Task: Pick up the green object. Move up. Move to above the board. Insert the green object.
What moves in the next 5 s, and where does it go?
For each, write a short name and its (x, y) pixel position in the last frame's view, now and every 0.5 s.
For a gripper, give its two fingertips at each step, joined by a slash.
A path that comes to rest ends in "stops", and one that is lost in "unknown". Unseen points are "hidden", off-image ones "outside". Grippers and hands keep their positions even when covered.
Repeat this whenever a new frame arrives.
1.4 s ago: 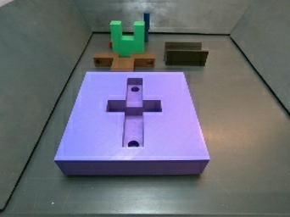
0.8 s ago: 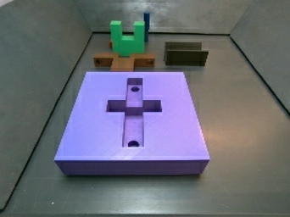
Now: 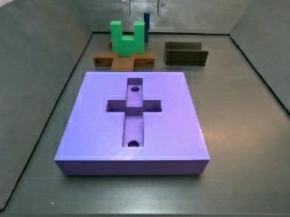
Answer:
gripper: (158, 14)/(130, 13) (157, 24)/(130, 23) (156, 32)/(129, 31) (149, 33)/(137, 32) (150, 32)/(138, 31) (150, 32)/(138, 31) (151, 30)/(140, 30) (153, 5)/(140, 5) outside outside outside

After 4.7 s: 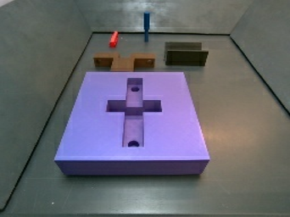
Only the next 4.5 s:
green U-shaped block: hidden hidden hidden (143, 41) (142, 65) (139, 75) (137, 79) (135, 82) (134, 84) (133, 92)
gripper: outside outside outside (181, 35)/(156, 35) (175, 59)/(153, 60) (173, 69)/(150, 69) (169, 74)/(147, 74) (168, 76)/(146, 76) (167, 77)/(145, 77) (163, 83)/(142, 83)

